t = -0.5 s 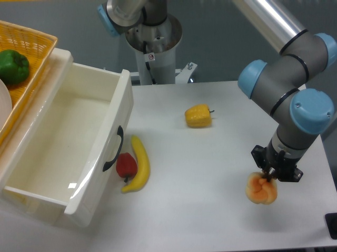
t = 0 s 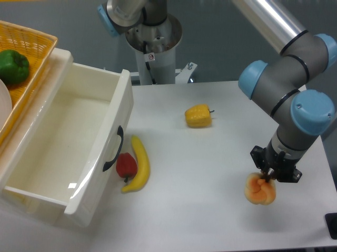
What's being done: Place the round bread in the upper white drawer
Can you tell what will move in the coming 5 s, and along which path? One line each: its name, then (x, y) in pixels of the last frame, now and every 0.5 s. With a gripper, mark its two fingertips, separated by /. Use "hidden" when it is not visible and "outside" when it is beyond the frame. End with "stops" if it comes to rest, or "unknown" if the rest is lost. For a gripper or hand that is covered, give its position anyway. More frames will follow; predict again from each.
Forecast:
round bread: (260, 189) (240, 188) (220, 187) (175, 170) (128, 150) (95, 136) (78, 134) (78, 132) (94, 127) (98, 125) (98, 124)
gripper: (267, 176)/(267, 176) (258, 182)/(258, 182) (226, 172)/(226, 172) (180, 155)/(180, 155) (133, 136)/(133, 136) (105, 123)/(105, 123) (88, 123)/(88, 123) (90, 128)/(82, 119) (98, 132)/(75, 107) (103, 137)/(77, 115) (147, 146)/(117, 129)

